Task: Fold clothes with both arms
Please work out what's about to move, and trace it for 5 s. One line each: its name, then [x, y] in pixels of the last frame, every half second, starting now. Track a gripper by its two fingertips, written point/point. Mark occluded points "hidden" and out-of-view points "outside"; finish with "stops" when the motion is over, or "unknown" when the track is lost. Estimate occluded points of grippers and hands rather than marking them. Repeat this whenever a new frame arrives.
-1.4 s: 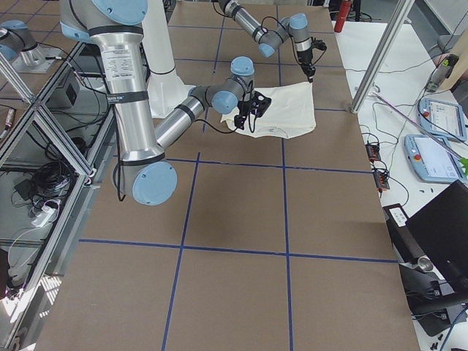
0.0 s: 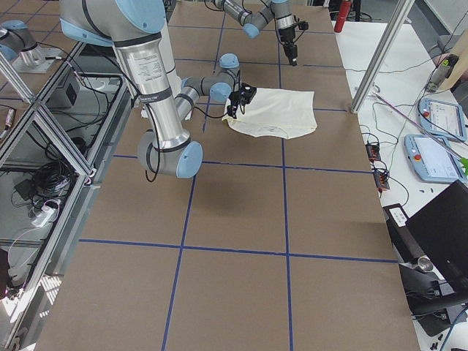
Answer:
robot's right gripper: [243, 107]/[235, 118] [237, 111]/[231, 119] [234, 115]/[231, 118] [232, 118]/[232, 118] [238, 118]/[238, 118] [234, 125]/[234, 125] [234, 126]/[231, 129] [236, 124]/[230, 132] [236, 123]/[230, 131] [235, 125]/[229, 132] [232, 129]/[232, 130]

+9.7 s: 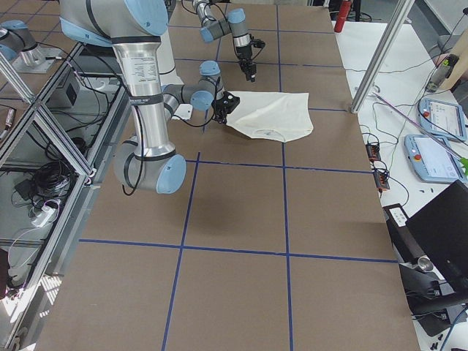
robot's left gripper: [249, 81]/[253, 82] [230, 88]/[235, 90] [222, 91]/[226, 93] [222, 92]/[225, 95] [223, 95]/[223, 95] [222, 89]/[223, 89] [218, 73]/[218, 73] [235, 68]/[235, 68] [260, 69]/[260, 69] [274, 78]/[274, 78] [286, 81]/[286, 81]
robot's right gripper: [225, 123]/[225, 123] [225, 123]/[225, 123] [225, 122]/[225, 122] [225, 122]/[225, 122] [225, 122]/[225, 122] [225, 120]/[225, 120] [219, 111]/[219, 112] [228, 103]/[227, 104] [257, 104]/[257, 104] [274, 111]/[274, 111] [285, 117]/[285, 117]

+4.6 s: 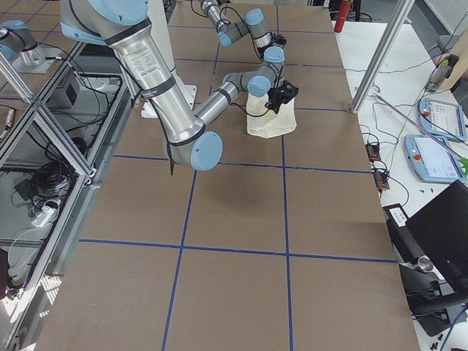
robot's left gripper: [276, 79]/[276, 79] [288, 82]/[288, 82] [294, 87]/[294, 88] [289, 83]/[291, 84] [279, 83]/[279, 83] [274, 89]/[274, 89] [267, 91]/[267, 91] [260, 90]/[260, 90] [250, 92]/[250, 92] [241, 94]/[241, 94] [244, 86]/[244, 86]
robot's right gripper: [276, 112]/[276, 112] [286, 118]/[286, 119] [290, 123]/[290, 124] stops

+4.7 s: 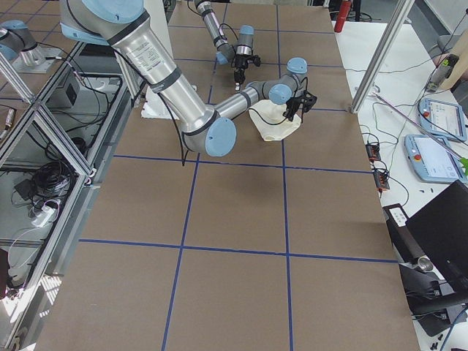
robot's left gripper: [238, 91]/[238, 91] [253, 85]/[253, 84] [262, 89]/[261, 88] [266, 91]/[266, 91] [268, 90]/[268, 90] [266, 85]/[266, 85] [264, 84]/[264, 84] [265, 86]/[265, 86] [267, 85]/[267, 85] [271, 78]/[271, 78] [274, 75]/[274, 75]
robot's right gripper: [290, 121]/[290, 121] [290, 120]/[290, 120] [290, 120]/[290, 120] [290, 119]/[290, 120] [290, 119]/[290, 120] [291, 119]/[290, 119] [292, 119]/[291, 119] [292, 121]/[292, 121] [294, 119]/[291, 123] [300, 111]/[297, 116] [281, 109]/[280, 111]

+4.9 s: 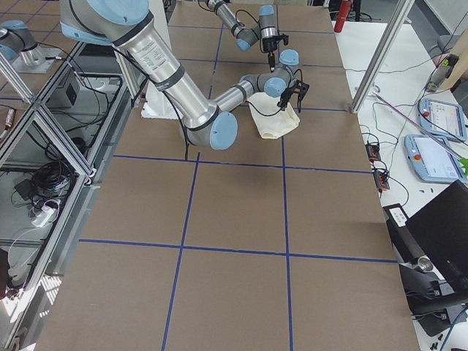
robot's left gripper: [273, 76]/[273, 76] [275, 74]/[275, 74] [276, 73]/[276, 73] [278, 71]/[278, 71] [293, 51]/[293, 51] [298, 22]/[298, 23] outside outside outside outside outside
robot's right gripper: [286, 107]/[284, 111] [279, 113]/[279, 113] [295, 115]/[295, 115] [313, 124]/[313, 124] [317, 140]/[317, 140] [308, 163]/[308, 163] [290, 190]/[290, 194] [282, 189]/[282, 210] [276, 191]/[274, 215] [269, 195]/[267, 219] [265, 198]/[262, 222]

